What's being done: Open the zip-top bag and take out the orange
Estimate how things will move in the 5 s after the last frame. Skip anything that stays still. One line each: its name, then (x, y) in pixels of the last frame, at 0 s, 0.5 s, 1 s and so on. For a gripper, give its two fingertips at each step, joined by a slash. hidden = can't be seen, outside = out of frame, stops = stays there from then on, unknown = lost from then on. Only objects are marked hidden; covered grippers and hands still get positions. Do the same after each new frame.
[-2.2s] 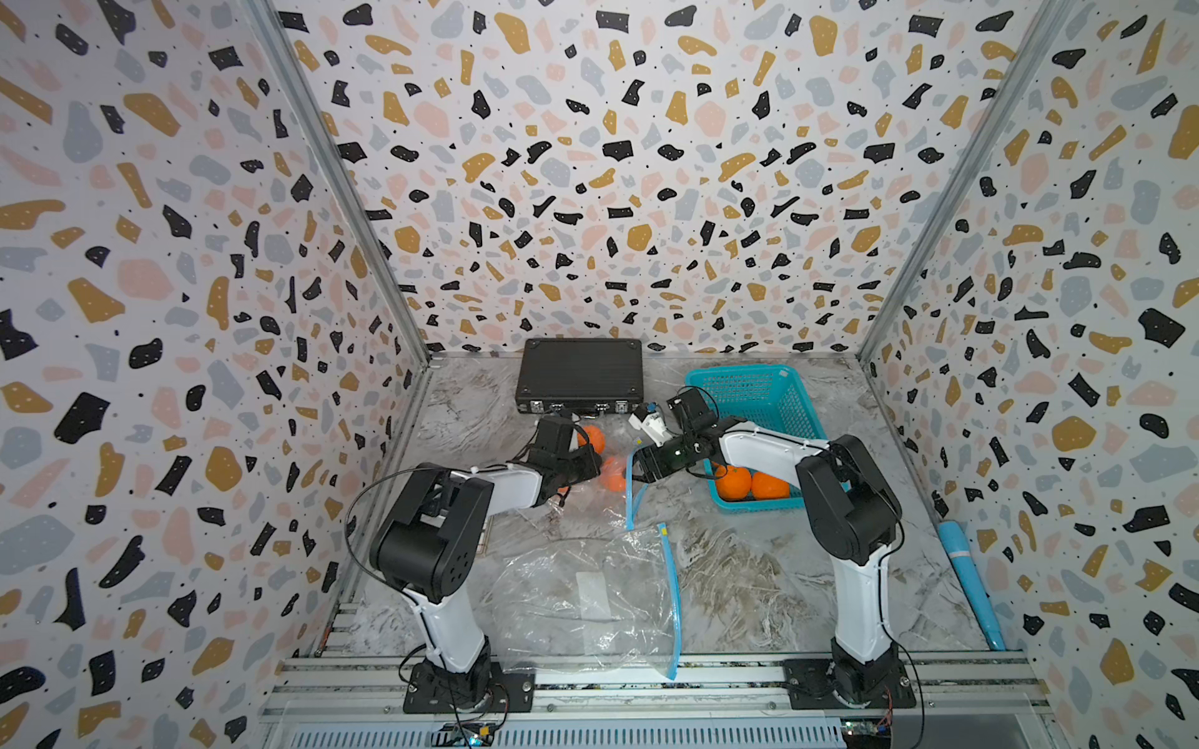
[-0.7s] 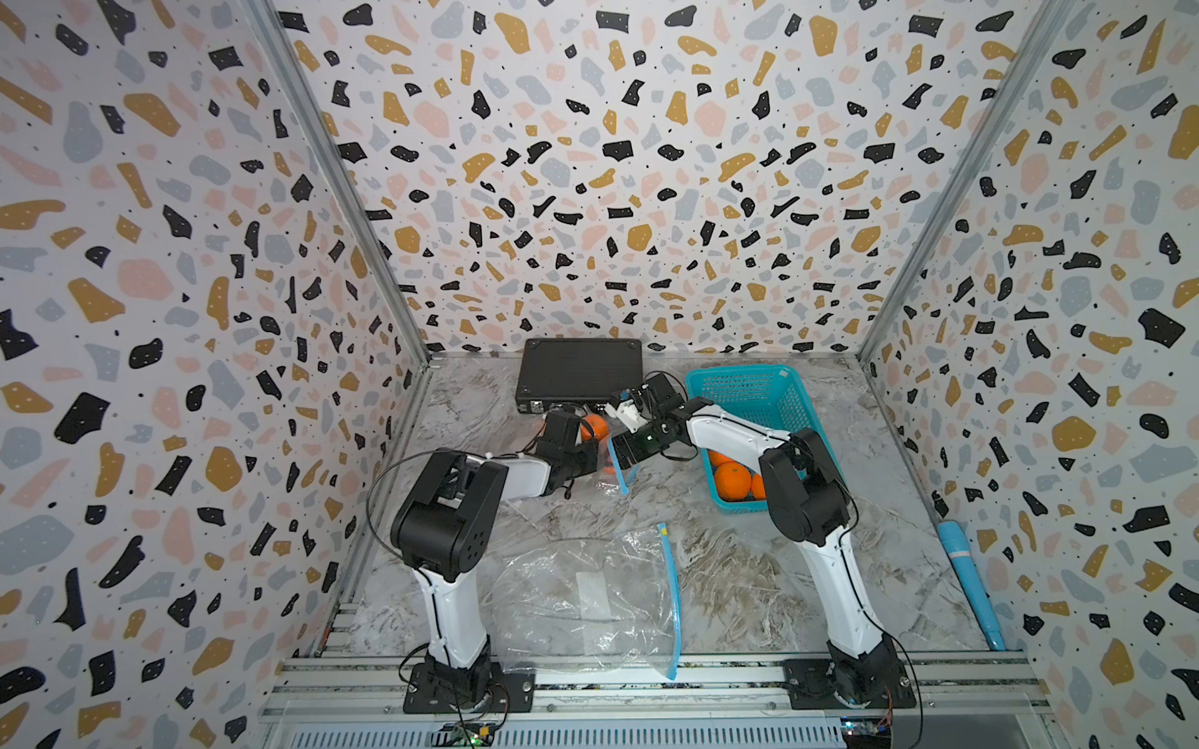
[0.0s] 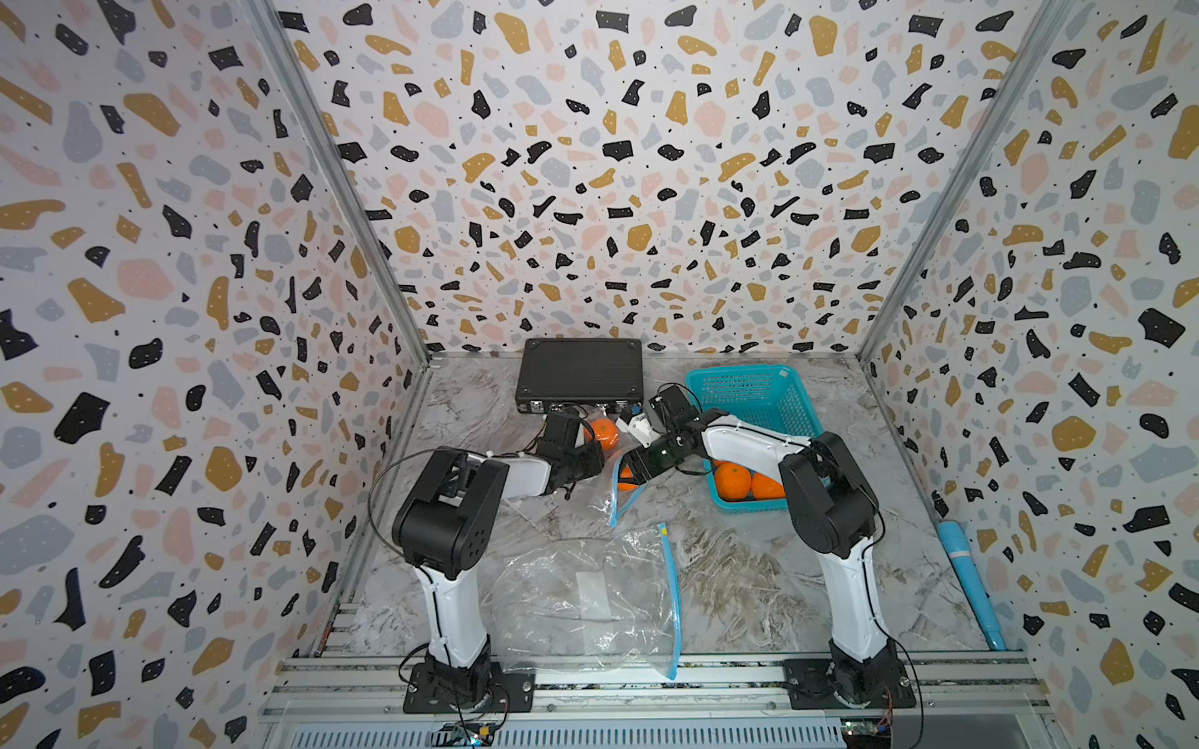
orange: (628, 477) (631, 476) (630, 477) (632, 460) (667, 443) (727, 438) (762, 436) stops
robot's left gripper: (600, 460)/(601, 460) (602, 463)/(603, 463) (604, 464)/(605, 463) (601, 459)/(602, 459) (590, 451)/(611, 444) (645, 442)/(677, 443) (664, 451)/(697, 456) (658, 451)/(692, 456) (593, 423)/(628, 421) (536, 437)/(563, 426) (537, 440)/(556, 430)
robot's right gripper: (616, 480)/(635, 469) (618, 488)/(640, 472) (610, 480)/(632, 462) (621, 470)/(641, 455) (657, 451)/(679, 437) (729, 423)/(759, 421) (745, 433)/(775, 436) (737, 430)/(777, 436) (720, 403)/(755, 405) (646, 463)/(662, 452) (613, 486)/(623, 475)

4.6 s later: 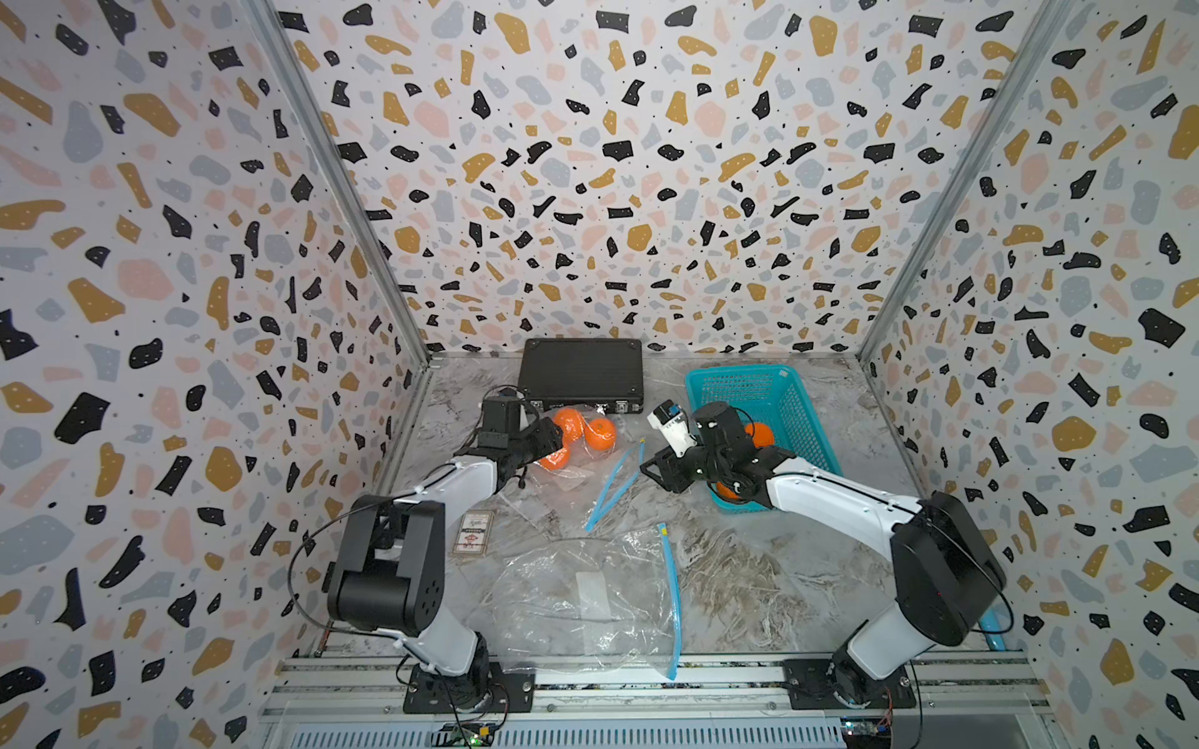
orange: (553, 455) (553, 453) (566, 455) (572, 460) (578, 466) (584, 469) (590, 465) (601, 468) stops
orange: (568, 425) (568, 425) (570, 425) (571, 429) (572, 433) (573, 438) (575, 446) (582, 447) stops
robot's left gripper: (535, 442)/(561, 431) (539, 440)/(556, 431) (555, 443)/(562, 439) (570, 451)/(570, 450) (559, 450)/(573, 444) (567, 460)/(572, 457) (577, 469)/(578, 469) (585, 475)/(586, 475) (583, 470)/(584, 469) (565, 464)/(585, 457) (600, 479)/(613, 478)
robot's right gripper: (641, 470)/(655, 459) (609, 482)/(618, 472) (589, 466)/(599, 455) (606, 473)/(618, 462) (605, 469)/(618, 457) (593, 474)/(610, 457) (578, 480)/(595, 459) (603, 485)/(625, 463) (615, 474)/(636, 459) (619, 466)/(639, 454) (616, 465)/(635, 454)

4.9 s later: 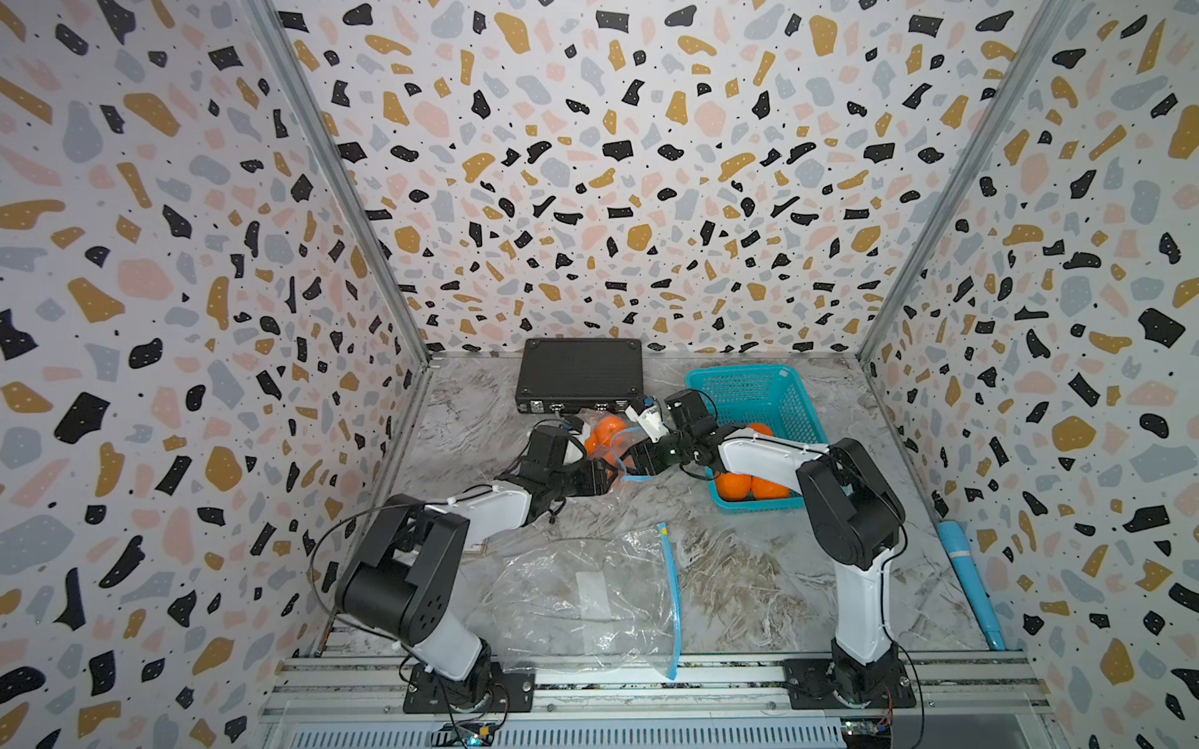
orange: (611, 431) (608, 429) (605, 428) (601, 427) (603, 428) (604, 428) (605, 429) (600, 440) (596, 447) stops
orange: (590, 442) (584, 439) (578, 436) (571, 433) (576, 434) (580, 435) (585, 436) (582, 446) (580, 454) (572, 455) (558, 455)
robot's left gripper: (594, 474)/(616, 473) (605, 484)/(606, 484) (593, 469)/(594, 468) (591, 460)/(592, 460) (590, 446)/(590, 446) (598, 449)/(620, 447) (603, 455)/(604, 455) (594, 450)/(595, 450) (594, 437)/(595, 437) (591, 459)/(592, 459) (582, 470)/(582, 470)

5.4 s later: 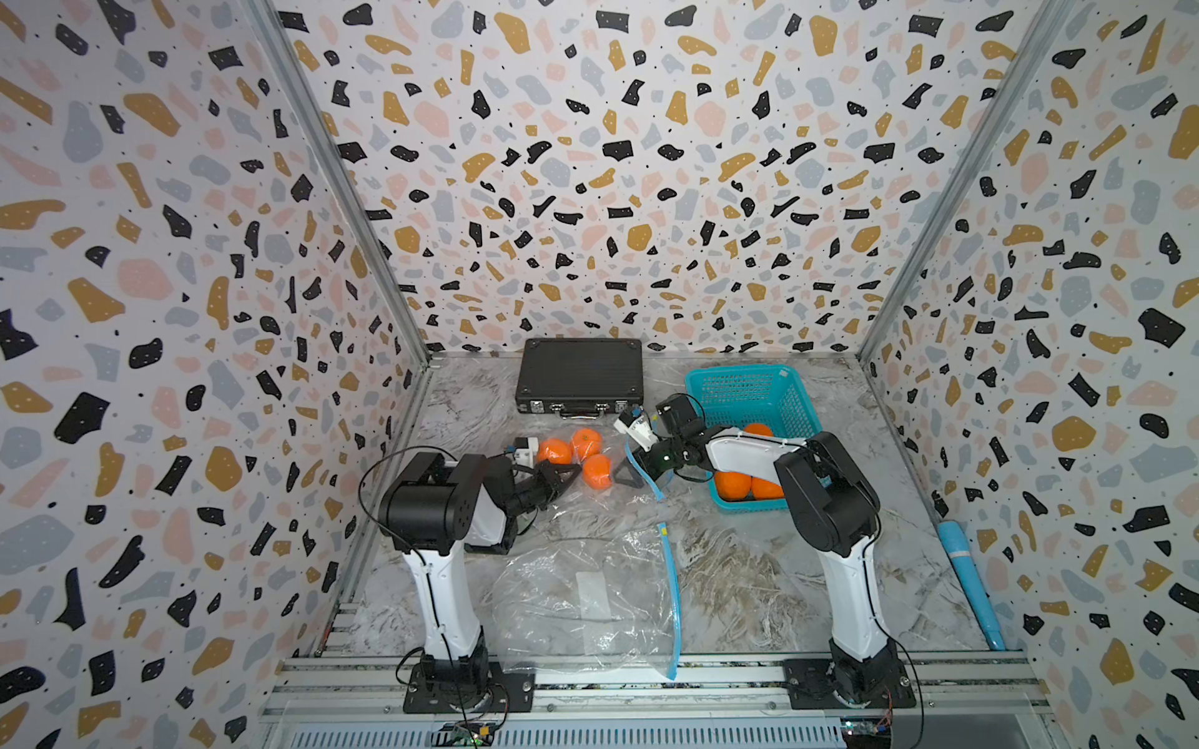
orange: (598, 472) (601, 475) (616, 479) (642, 454) (682, 428) (699, 422) (714, 418) stops
robot's left gripper: (580, 470)/(580, 470) (583, 475)/(584, 474) (585, 477)/(586, 476) (581, 477)/(582, 477) (581, 478)/(604, 464) (577, 462)/(607, 449) (585, 464)/(617, 452) (568, 455)/(605, 444) (574, 454)/(591, 450) (562, 457)/(564, 457) (557, 464)/(577, 455)
robot's right gripper: (610, 479)/(626, 465) (590, 478)/(607, 459) (605, 484)/(621, 468) (628, 458)/(648, 442) (687, 412)/(712, 403) (704, 411)/(730, 409) (698, 413)/(723, 413) (696, 411)/(732, 410) (681, 418)/(710, 410) (651, 464)/(664, 456) (627, 466)/(636, 460)

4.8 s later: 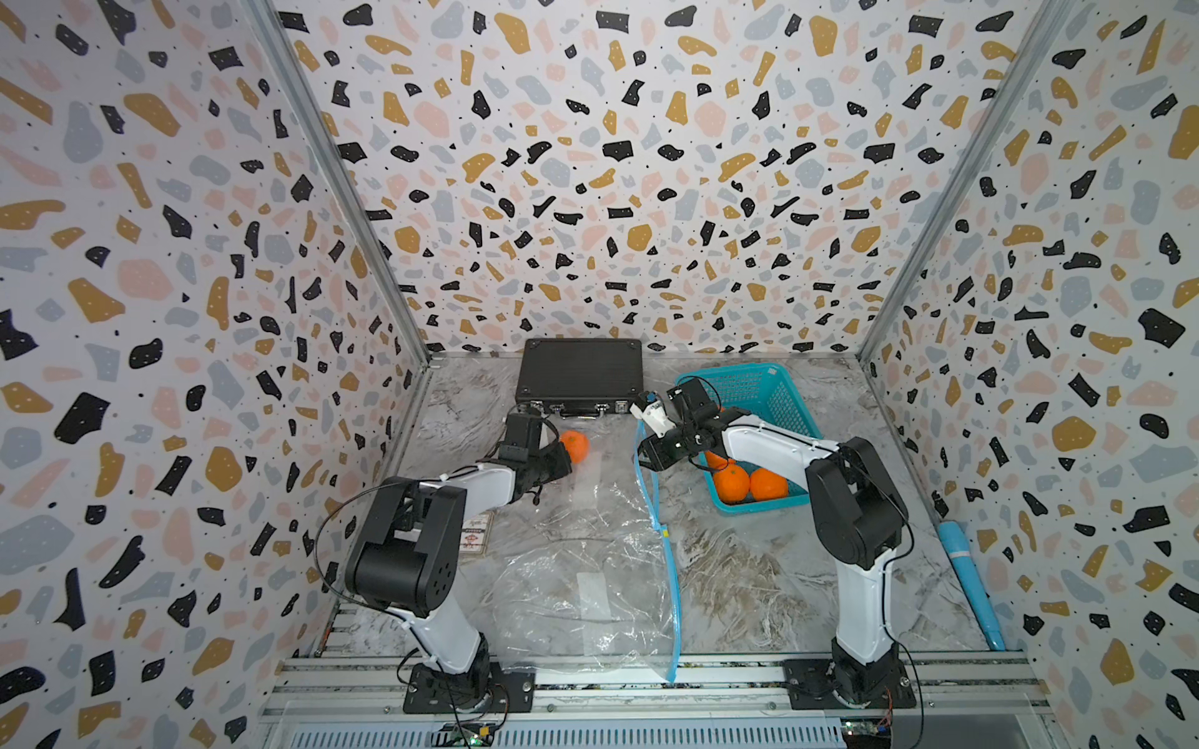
clear zip-top bag with blue seal: (594, 476) (590, 477) (575, 477) (574, 474) (578, 476) (581, 476) (577, 468) stops
orange: (573, 446) (571, 446) (577, 444) (583, 438) (592, 443) (591, 445) (595, 437) (596, 435) (596, 440) (598, 434) (615, 441)
robot's left gripper: (564, 462)/(571, 459) (544, 438)/(574, 426) (559, 437)/(578, 431) (572, 429)/(577, 427) (582, 447)/(583, 447) (567, 460)/(585, 453) (583, 438)/(596, 433) (589, 441)/(590, 440) (576, 441)/(588, 435) (587, 424)/(588, 423) (588, 438)/(589, 438)
robot's right gripper: (632, 461)/(642, 455) (620, 462)/(631, 457) (610, 472)/(623, 465) (605, 463)/(622, 454) (598, 459)/(620, 447) (597, 465)/(617, 450) (590, 463)/(612, 443) (589, 444)/(617, 428) (589, 432)/(618, 420) (586, 433)/(614, 421) (595, 449)/(616, 438)

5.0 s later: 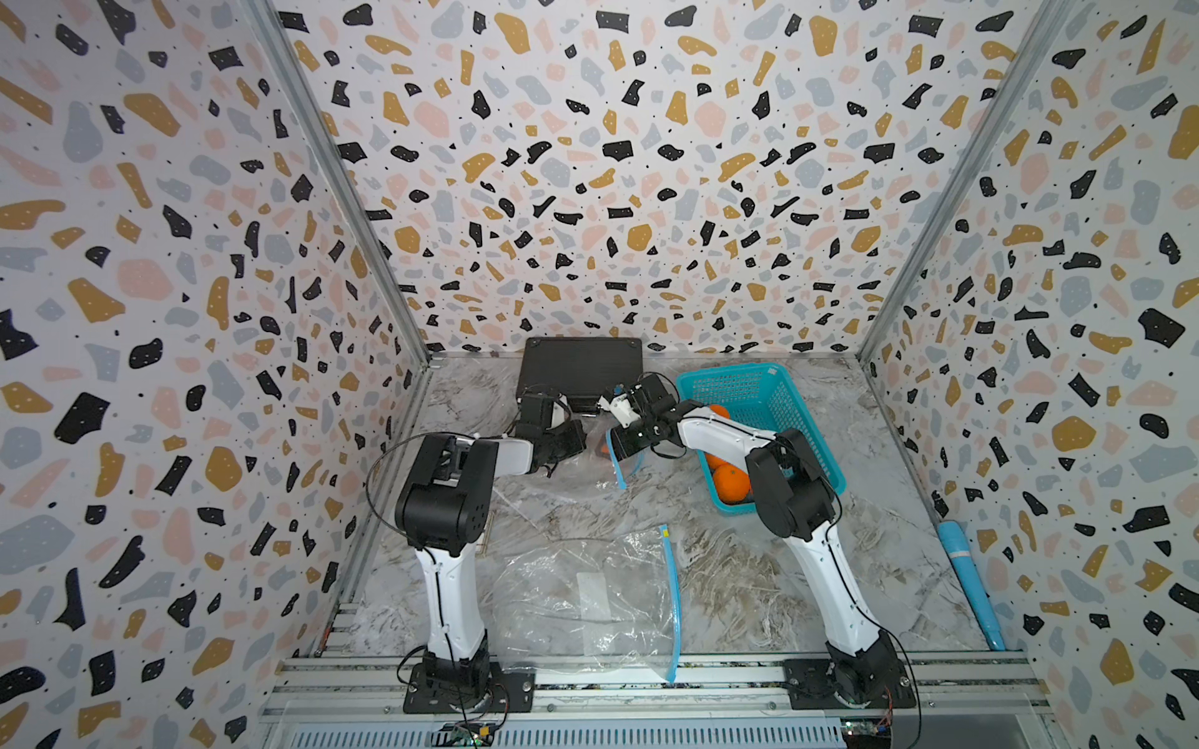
clear zip-top bag with blue seal: (571, 463) (571, 468) (575, 473) (585, 477) (586, 477) (586, 477) (586, 477) (584, 477) (581, 478) (587, 481) (592, 481)
orange: (616, 442) (629, 452) (657, 427) (730, 390) (744, 405) (746, 412) hidden (746, 412) stops
robot's left gripper: (588, 439)/(589, 439) (585, 447)/(586, 447) (577, 452)/(604, 438) (612, 431)/(646, 423) (626, 449)/(660, 442) (609, 439)/(646, 432) (533, 434)/(568, 417) (532, 429)/(559, 416) (542, 418)/(550, 414) (542, 426)/(546, 424) (539, 438)/(542, 437)
robot's right gripper: (597, 451)/(618, 440) (617, 465)/(637, 454) (640, 434)/(663, 423) (713, 385)/(739, 385) (728, 405)/(753, 408) (724, 405)/(757, 410) (673, 434)/(711, 422) (649, 509)/(667, 493) (635, 500)/(650, 485) (643, 506)/(656, 491) (653, 494)/(667, 481)

